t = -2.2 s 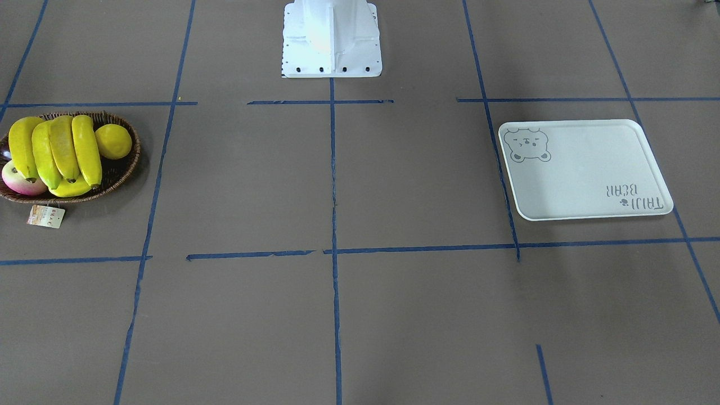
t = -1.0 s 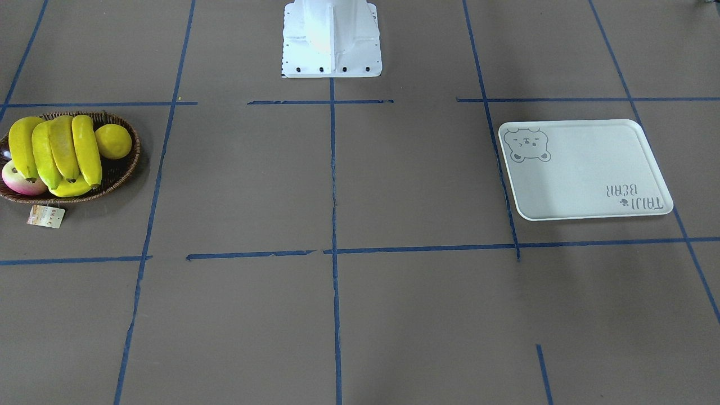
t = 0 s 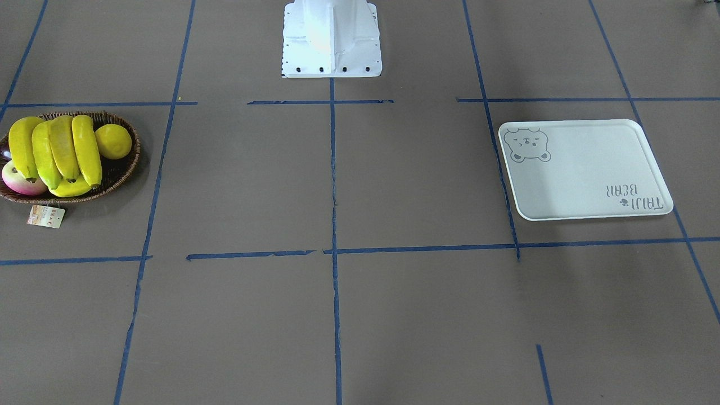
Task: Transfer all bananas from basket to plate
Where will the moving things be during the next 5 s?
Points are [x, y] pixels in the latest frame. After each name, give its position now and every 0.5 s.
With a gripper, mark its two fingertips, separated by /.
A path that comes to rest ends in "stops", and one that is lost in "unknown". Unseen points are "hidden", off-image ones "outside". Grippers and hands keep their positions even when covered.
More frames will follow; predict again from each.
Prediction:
robot's right gripper: outside outside outside outside outside [28, 124]/outside [33, 127]/outside [30, 128]/outside [37, 129]/[7, 137] [37, 130]/[11, 137] [36, 128]/[14, 135]

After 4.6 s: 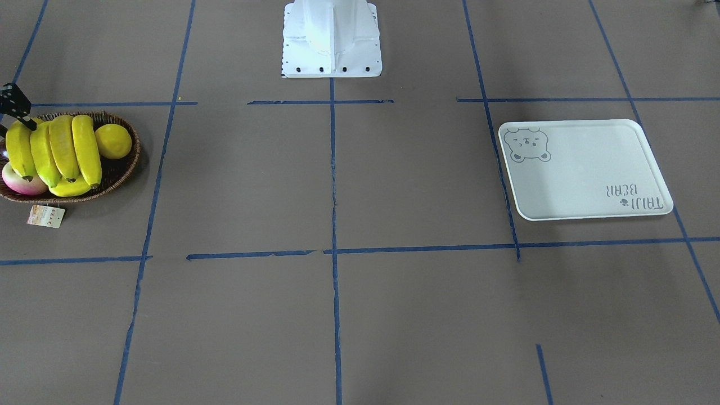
yellow banana: [18, 147] [12, 137] [6, 127] [26, 126] [74, 134] [121, 143] [172, 144] [227, 132] [282, 121] [301, 115] [315, 111]
robot's left gripper: outside outside outside outside outside outside outside/[694, 159] [591, 184]/[565, 179] [461, 163]/[438, 162] [379, 129]/[354, 125] [347, 117]/[320, 110]
robot's right gripper: [36, 130]/[11, 137] [35, 129]/[17, 134] [21, 123]/[6, 128] outside outside [55, 117]/[39, 126] [210, 122]/[193, 130] [268, 109]/[252, 116] [296, 101]/[280, 109] [315, 91]/[299, 99] [328, 82]/[313, 91]

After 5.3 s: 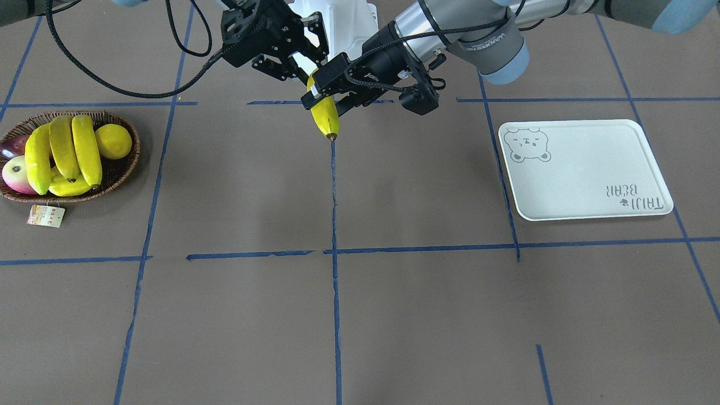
yellow banana: [324, 108] [324, 107] [328, 107] [333, 108] [410, 129] [529, 163] [593, 160] [638, 159] [637, 164] [637, 169] [637, 172]
robot's left gripper: [335, 112]/[307, 103] [331, 109]/[304, 101] [321, 107]/[309, 102] [323, 109]/[313, 105] [380, 148]/[370, 146] [527, 177]/[517, 178] [621, 171]/[611, 173] [642, 170]/[632, 172] [648, 172]/[637, 175] [655, 166]/[625, 172] [642, 166]/[610, 168]
robot's right gripper: [332, 80]/[316, 89] [332, 79]/[316, 88] [334, 77]/[314, 88] [339, 62]/[298, 86] [326, 53]/[284, 80] [302, 61]/[260, 85] [283, 77]/[241, 98] [280, 82]/[237, 102] [279, 83]/[237, 103] [260, 91]/[218, 109] [174, 112]/[131, 125]

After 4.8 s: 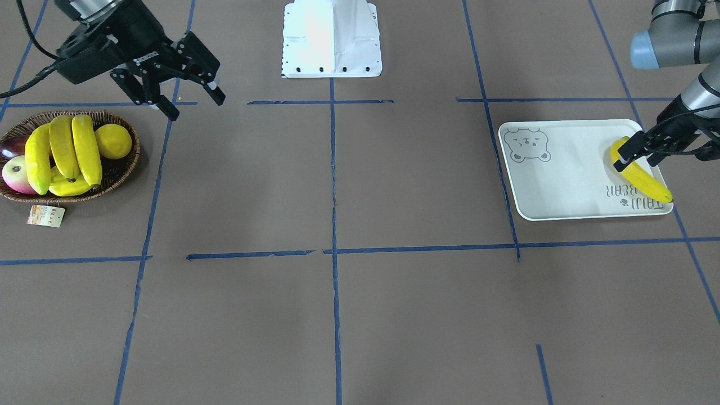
robot's left gripper: [648, 164]/[617, 169] [636, 166]/[604, 167] [629, 166]/[598, 167] [622, 167]/[591, 168] [611, 165]/[580, 166] [604, 165]/[573, 165] stops
robot's right gripper: [220, 104]/[178, 119] [119, 105]/[74, 119] [28, 97]/outside [13, 102]/outside [15, 108]/outside [28, 113]/outside [37, 124]/[3, 137] [43, 128]/[16, 139] [49, 127]/[22, 139] [50, 128]/[25, 138] [52, 130]/[30, 139]

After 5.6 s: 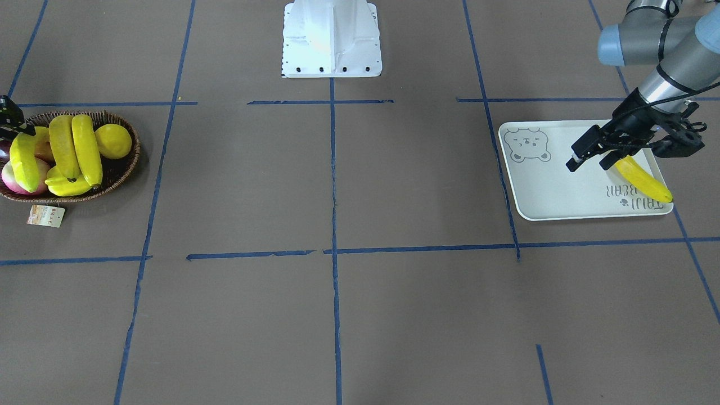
bright yellow banana: [25, 158] [55, 160] [85, 162] [115, 164] [190, 145] [270, 125] [320, 113] [323, 113] [324, 113] [328, 113] [399, 137]
robot's left gripper: [601, 167]/[570, 168] [600, 167]/[570, 168] [593, 169]/[563, 169] [544, 171]/[516, 172] [455, 149]/[428, 145] [392, 124]/[363, 114] [354, 109]/[323, 96] [338, 108]/[308, 95] [329, 111]/[308, 103] [324, 111]/[312, 106] [352, 131]/[339, 129]
robot's right gripper: [35, 133]/[22, 140] outside outside [116, 136]/[101, 144] [262, 116]/[247, 122] [316, 92]/[301, 100] [326, 89]/[311, 97] [328, 86]/[313, 94] [328, 85]/[314, 93] [336, 78]/[305, 92] [335, 65]/[295, 86]

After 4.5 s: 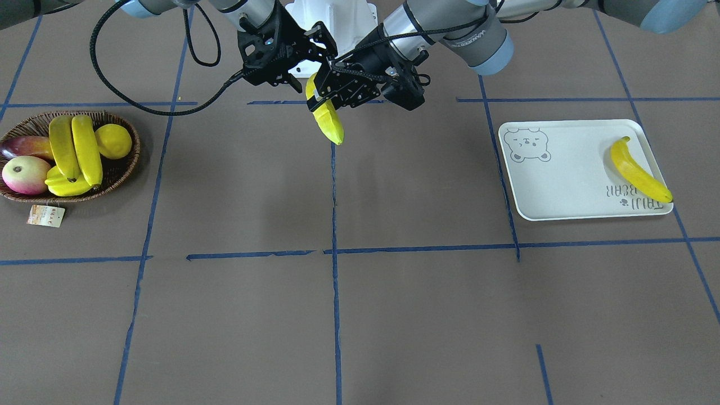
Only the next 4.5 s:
bright yellow banana: [325, 113] [397, 136] [469, 159] [539, 158] [591, 164] [605, 176] stops
robot's left gripper: [324, 111]/[312, 106] [350, 130]/[337, 127] [471, 157]/[457, 158] [561, 156]/[547, 160] [595, 165]/[581, 170] [621, 172]/[592, 180] [595, 163]/[557, 171] [542, 153]/[508, 160] [518, 150]/[484, 157] [508, 149]/[474, 156]
robot's right gripper: [336, 78]/[306, 93] [335, 66]/[295, 86] [313, 74]/[272, 94] [300, 85]/[259, 102] [297, 90]/[256, 106] [293, 91]/[251, 107] [239, 94]/[199, 104] [147, 94]/[104, 103] [65, 111]/[16, 124] [45, 124]/outside

